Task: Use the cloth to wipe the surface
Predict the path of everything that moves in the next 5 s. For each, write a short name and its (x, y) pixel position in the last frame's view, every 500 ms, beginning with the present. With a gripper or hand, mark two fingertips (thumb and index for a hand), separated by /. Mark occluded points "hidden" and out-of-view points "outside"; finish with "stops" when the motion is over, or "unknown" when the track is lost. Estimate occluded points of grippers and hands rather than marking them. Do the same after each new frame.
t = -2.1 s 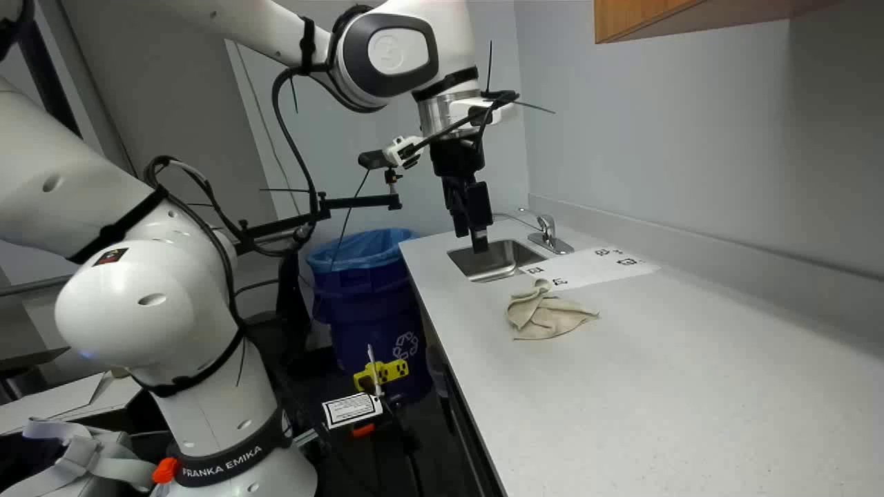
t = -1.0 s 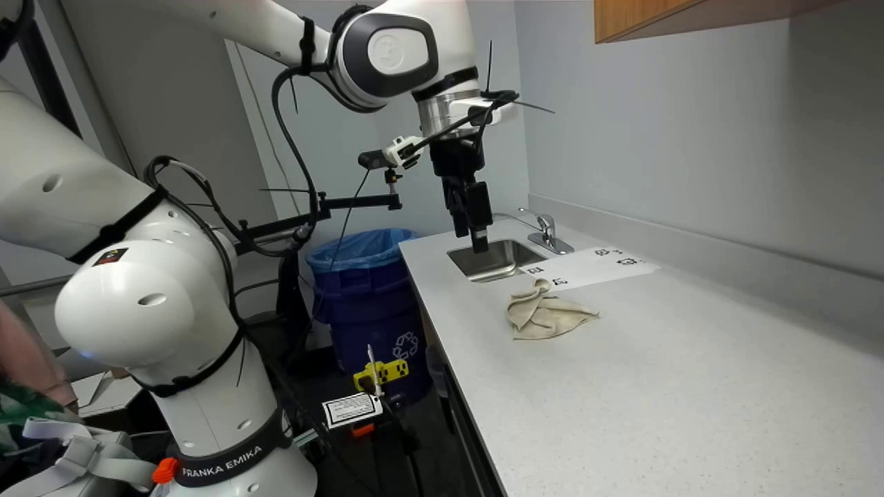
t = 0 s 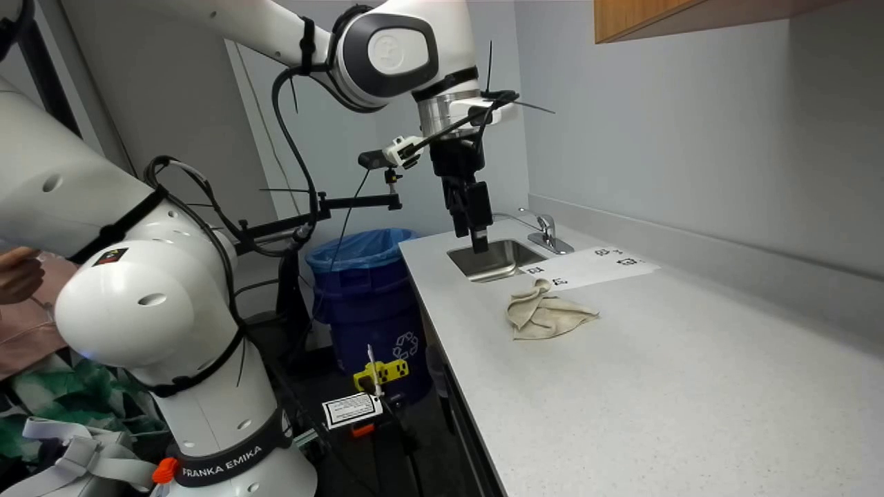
operator's hand: (37, 250)/(43, 269) (68, 251)/(79, 263) (81, 250)/(94, 260) (89, 248)/(104, 256) (110, 264)/(127, 274) (133, 279)/(151, 290) (137, 276)/(155, 287) (102, 239)/(121, 246) (121, 251)/(139, 260) (128, 283)/(146, 294) (130, 309)/(148, 321)
gripper: (482, 251)/(465, 237) (484, 251)/(466, 237) (542, 237)/(515, 226) (542, 237)/(515, 226) (537, 248)/(509, 238) (536, 260)/(507, 250) (543, 271)/(514, 261) (547, 272)/(518, 262) (547, 269)/(526, 262) (533, 280)/(529, 278) (532, 303)/(532, 303)

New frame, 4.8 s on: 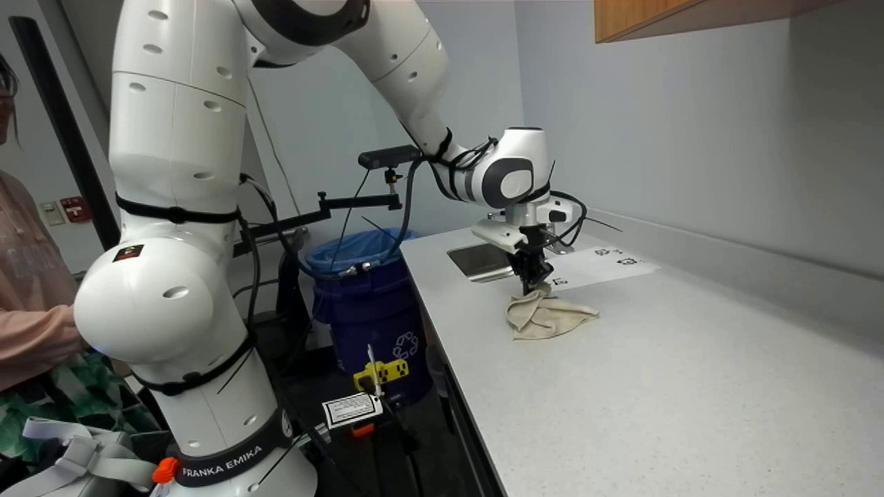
beige cloth: (547, 313) (552, 317) (573, 324) (612, 341) (639, 359) (608, 339) (569, 320) (543, 311) (564, 320) (585, 330) (625, 349)
operator's hand: (130, 300)/(148, 311) (130, 324)/(148, 338) (130, 338)/(145, 352) (87, 350)/(103, 364) (90, 347)/(108, 360) (105, 328)/(123, 341) (119, 309)/(137, 323) (121, 305)/(140, 319) (108, 325)/(127, 339) (95, 345)/(115, 359) (77, 357)/(87, 374)
gripper: (530, 295)/(529, 295) (537, 308)/(537, 307) (559, 313)/(559, 313) (597, 326)/(597, 326) (623, 341)/(623, 341) (602, 329)/(602, 329) (556, 306)/(556, 306) (502, 297)/(502, 297) (498, 298)/(498, 298) (546, 309)/(546, 309) (606, 331)/(606, 331)

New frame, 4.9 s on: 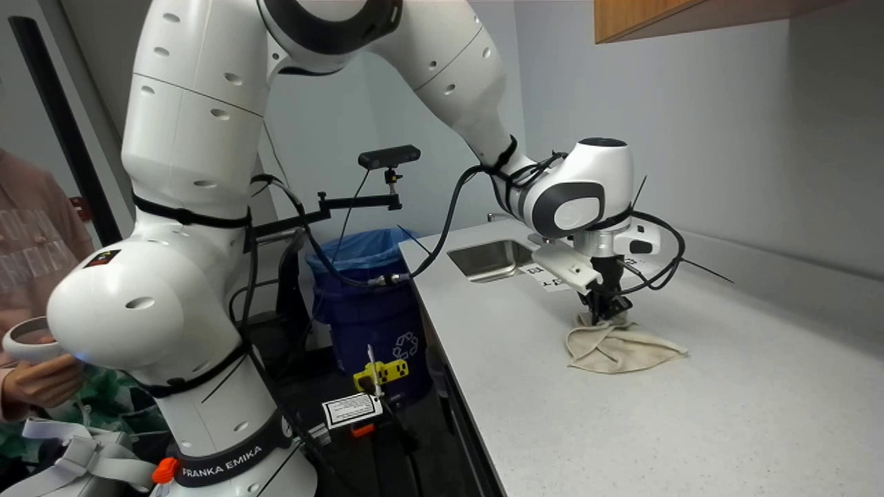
beige cloth: (620, 347) (656, 369) (605, 342) (539, 317) (509, 309) (536, 316) (596, 340) (625, 353) (593, 338) (535, 316) (518, 311)
operator's hand: (73, 358)/(83, 376) (100, 352)/(117, 368) (113, 327)/(130, 341) (124, 305)/(142, 318) (124, 311)/(142, 325) (119, 340)/(136, 353) (89, 355)/(109, 368) (99, 346)/(117, 359) (114, 323)/(132, 337) (124, 298)/(142, 312) (122, 272)/(139, 283)
gripper: (599, 328)/(599, 328) (633, 346)/(633, 345) (593, 330)/(593, 329) (516, 304)/(516, 304) (481, 301)/(481, 301) (511, 306)/(511, 306) (574, 323)/(574, 322) (603, 332)/(603, 332) (573, 324)/(573, 324) (512, 306)/(512, 306) (498, 303)/(498, 303)

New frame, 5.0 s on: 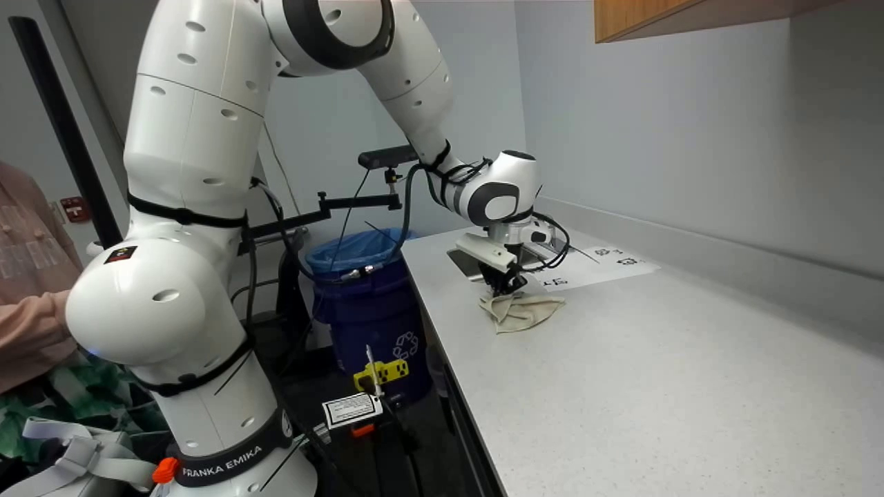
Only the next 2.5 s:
operator's hand: (122, 272)/(139, 283) (102, 240)/(123, 247) (72, 229)/(96, 225) (42, 220)/(69, 204) (14, 224)/(32, 204) (0, 228)/(11, 206)
gripper: (498, 303)/(498, 303) (511, 296)/(510, 296) (513, 279)/(512, 278) (521, 264)/(509, 261) (533, 255)/(501, 248) (536, 257)/(501, 246)

